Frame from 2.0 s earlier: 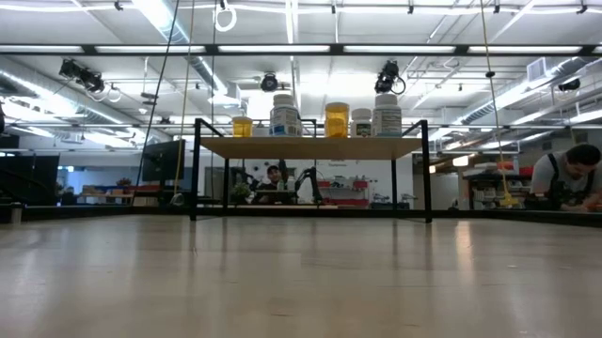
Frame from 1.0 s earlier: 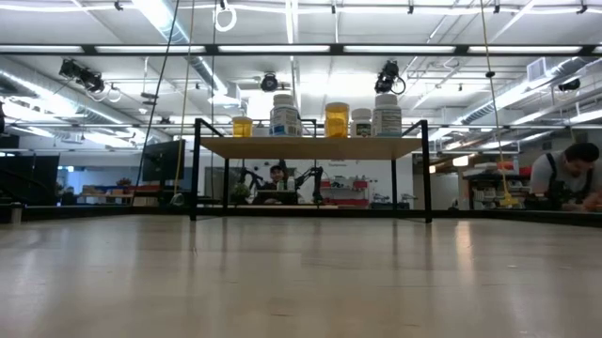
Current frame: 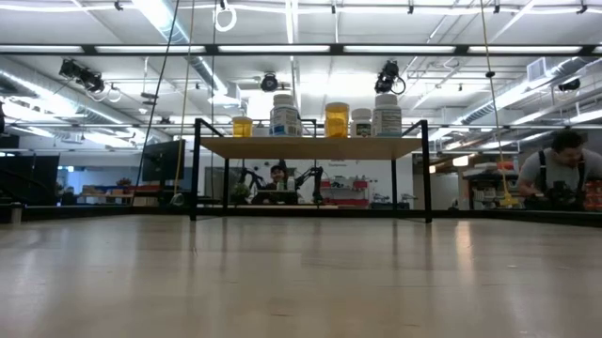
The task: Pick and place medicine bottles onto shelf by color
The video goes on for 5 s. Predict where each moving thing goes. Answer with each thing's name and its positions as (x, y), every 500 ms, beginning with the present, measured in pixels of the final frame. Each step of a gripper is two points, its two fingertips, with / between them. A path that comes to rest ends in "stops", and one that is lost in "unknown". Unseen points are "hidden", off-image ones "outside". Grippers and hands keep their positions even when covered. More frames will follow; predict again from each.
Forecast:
pink medicine bottle with white cap: hidden hidden (229, 6) (214, 38) (228, 57) (239, 82) (229, 101) (229, 107) (229, 113) stops
robot's left gripper: outside outside outside (198, 31)/(201, 22) (224, 44)/(228, 38) (234, 72)/(236, 68) (224, 94)/(219, 91) (225, 98)/(215, 96) (230, 108)/(220, 106) (236, 109)/(226, 108) (236, 110)/(227, 109)

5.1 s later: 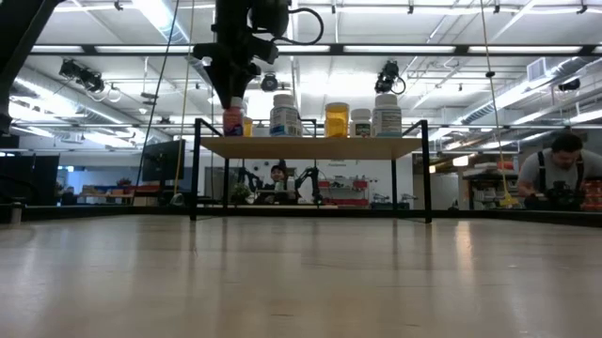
robot's left gripper: (236, 110)/(226, 109) (238, 110)/(227, 109) (239, 110)/(225, 109) (236, 109)/(224, 109) (228, 83)/(218, 82) (238, 50)/(243, 44) outside outside outside outside (156, 30)/(156, 29)
robot's right gripper: outside outside outside outside outside outside outside outside outside (442, 43)/(441, 45) (445, 37)/(444, 39)

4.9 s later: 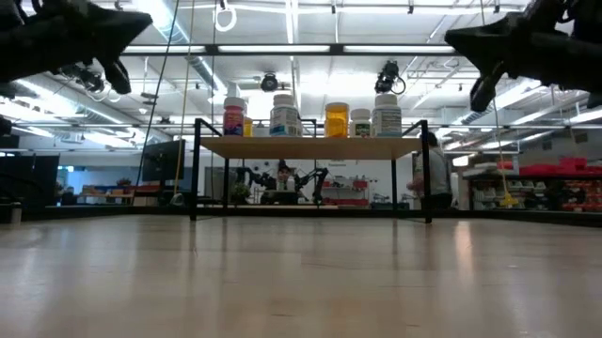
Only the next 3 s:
robot's left gripper: (153, 17)/(152, 15) (162, 87)/(161, 85) stops
robot's right gripper: (442, 39)/(442, 41) (437, 75)/(436, 77) (435, 74)/(434, 75) (438, 41)/(437, 43) (451, 4)/(450, 6) outside/(453, 0) outside/(453, 0)

